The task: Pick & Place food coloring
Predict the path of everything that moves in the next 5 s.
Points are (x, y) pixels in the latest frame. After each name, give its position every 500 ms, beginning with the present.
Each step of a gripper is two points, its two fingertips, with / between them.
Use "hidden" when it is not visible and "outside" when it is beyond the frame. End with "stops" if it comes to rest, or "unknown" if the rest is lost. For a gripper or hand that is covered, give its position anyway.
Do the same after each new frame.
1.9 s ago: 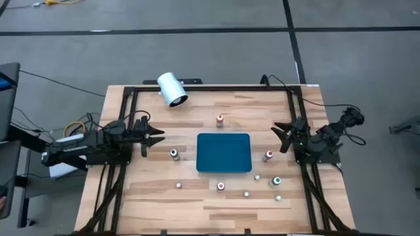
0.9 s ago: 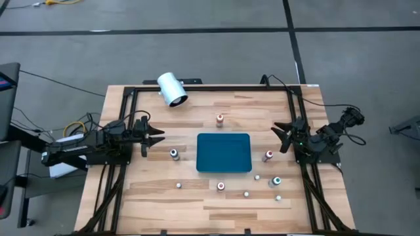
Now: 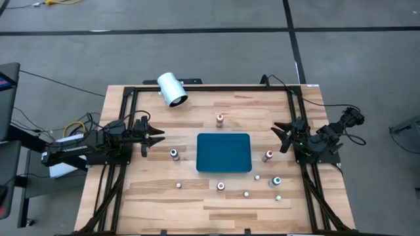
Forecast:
robot's left gripper: (165, 133)/(165, 138) (165, 133)/(165, 138) (165, 133)/(165, 138) (164, 129)/(165, 134) (165, 131)/(165, 136) (160, 129)/(160, 134) (163, 139)/(164, 143) (166, 147)/(167, 151) (166, 143)/(168, 146) (165, 143)/(169, 148) (168, 145)/(171, 154)

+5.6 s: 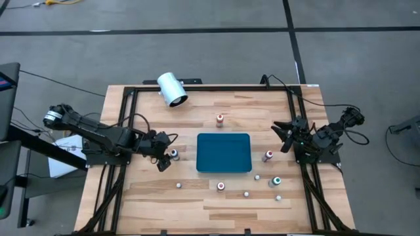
blue food coloring bottle: (175, 155) (175, 155) (175, 155) (176, 155) (182, 149) (190, 143) (198, 136) (204, 138) hidden hidden hidden
robot's left gripper: (169, 148)/(173, 157) (171, 149)/(176, 158) (176, 151)/(181, 160) (178, 152)/(180, 156) (179, 143)/(182, 147) (190, 130)/(193, 135) (198, 132)/(200, 137) (207, 140)/(209, 145) (208, 138)/(210, 144) (207, 139)/(209, 145) (204, 141)/(205, 146)

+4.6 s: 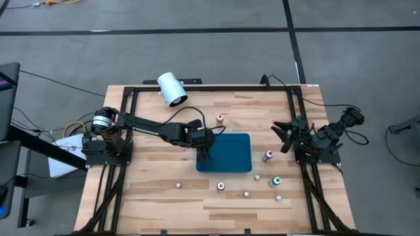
robot's left gripper: (207, 139)/(209, 145) (204, 141)/(205, 146) (203, 139)/(205, 145) (202, 135)/(204, 144) (199, 132)/(202, 143) (195, 118)/(200, 131) (198, 104)/(204, 118) (201, 108)/(206, 121) (205, 115)/(210, 126) (207, 112)/(212, 123) (214, 110)/(218, 121)

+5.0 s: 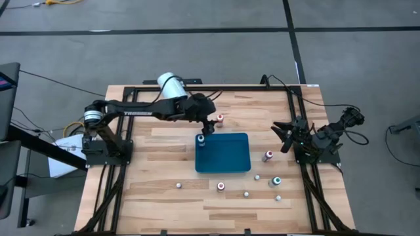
red food coloring bottle: (220, 121) (220, 121) (220, 121) (220, 121) (220, 121) (220, 121) (220, 121) (221, 120) (222, 120) (222, 118) (223, 110)
robot's left gripper: (214, 110)/(218, 121) (216, 112)/(220, 123) (218, 115)/(221, 126) (219, 115)/(221, 125) (220, 113)/(223, 124) (221, 114)/(224, 124) (220, 114)/(222, 122) (221, 117)/(222, 120) (221, 117)/(222, 121) (223, 114)/(224, 118) (224, 105)/(225, 109)

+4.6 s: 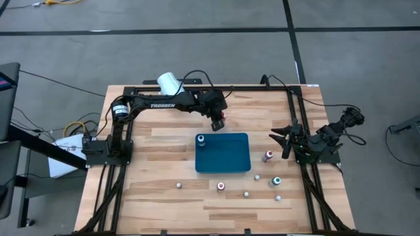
red food coloring bottle: (222, 117) (223, 109) (223, 103) (221, 102) (225, 126) (227, 139) (228, 144) (228, 147) (229, 152) hidden hidden
robot's left gripper: (222, 114)/(224, 117) (224, 102)/(225, 106) (222, 92)/(223, 96) (220, 94)/(222, 98) (224, 117)/(225, 121) (229, 137)/(229, 142) (229, 136)/(229, 141) (229, 143)/(230, 147) (228, 147)/(229, 151) (225, 150)/(226, 155) (223, 148)/(224, 153)

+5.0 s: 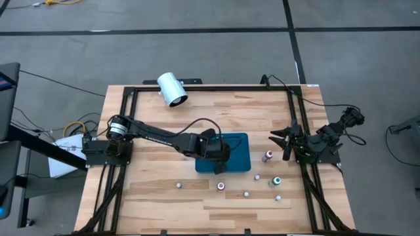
robot's left gripper: (223, 148)/(224, 153) (221, 144)/(223, 149) (215, 140)/(218, 145) (214, 137)/(216, 142) (214, 137)/(216, 142) (213, 137)/(216, 142) (214, 135)/(217, 141) (208, 127)/(212, 133) (195, 128)/(198, 134) (188, 128)/(191, 134) (174, 129)/(176, 134)

